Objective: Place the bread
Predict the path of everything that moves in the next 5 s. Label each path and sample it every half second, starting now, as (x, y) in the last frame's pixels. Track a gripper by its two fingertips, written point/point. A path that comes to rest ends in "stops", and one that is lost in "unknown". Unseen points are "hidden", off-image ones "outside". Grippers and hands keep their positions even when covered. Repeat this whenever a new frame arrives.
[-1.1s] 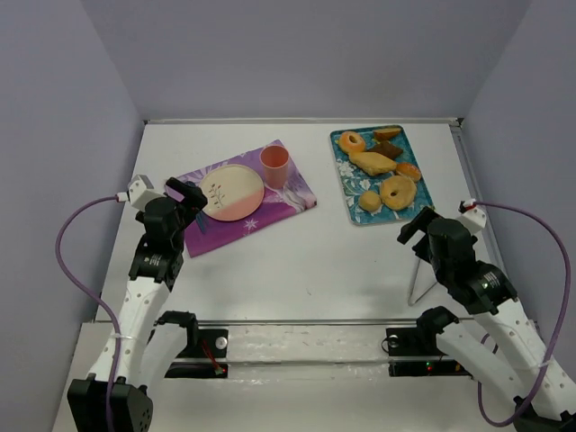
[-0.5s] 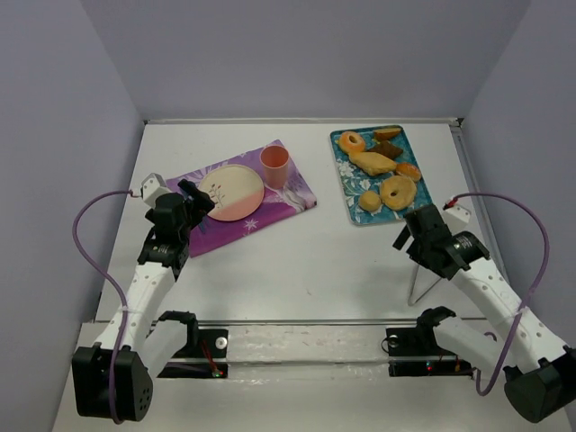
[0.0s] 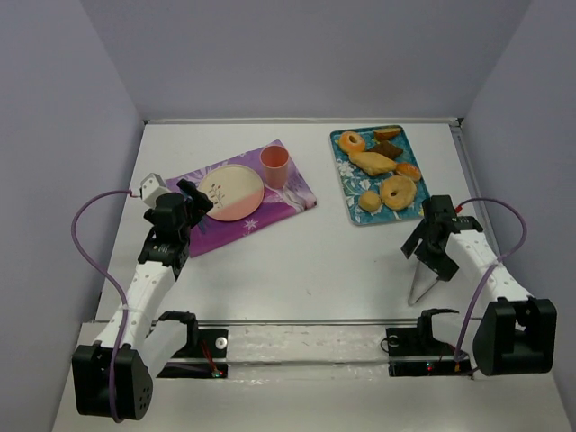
metal tongs: (430, 268) (430, 268) (430, 267) (429, 262) (443, 239) (442, 196) (399, 201) (395, 208) (386, 215) (383, 215) (374, 201)
small round bun: (370, 201) (370, 201) (370, 201) (370, 201) (370, 201) (370, 201) (370, 201) (370, 201) (370, 201) (372, 200) (355, 182)
robot's left gripper: (181, 213)/(203, 194) (179, 213)/(201, 194) (177, 213)/(199, 194) (172, 213)/(194, 193) (170, 212)/(192, 191) (173, 209)/(194, 188) (176, 206)/(195, 187) (182, 214)/(201, 195) stops
robot's right gripper: (411, 257)/(438, 276) (412, 265)/(438, 283) (411, 267)/(437, 284) (413, 267)/(426, 276) (434, 249)/(439, 253) (423, 202)/(432, 206) (393, 206)/(407, 208) (390, 217)/(406, 219) (383, 223)/(400, 225) (379, 224)/(391, 225) (379, 211)/(388, 212)

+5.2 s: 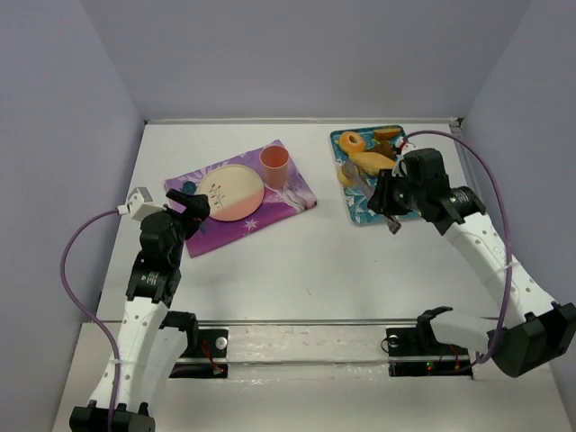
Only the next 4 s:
metal tongs: (371, 195) (250, 189) (243, 193) (244, 191) (284, 199) (365, 236) (394, 265) (392, 275) (392, 275)
small round bun: (348, 175) (220, 181) (220, 185) stops
robot's left gripper: (185, 214)/(204, 195) (189, 220)/(207, 201) (189, 226)/(208, 207) stops
robot's right gripper: (366, 204)/(375, 204) (257, 199)/(264, 194) (244, 209)/(258, 200) (241, 198)/(256, 188) (283, 211)/(298, 202) (368, 249)/(385, 252) (390, 271)/(408, 282) (376, 261)/(406, 275) (374, 228)/(407, 240)

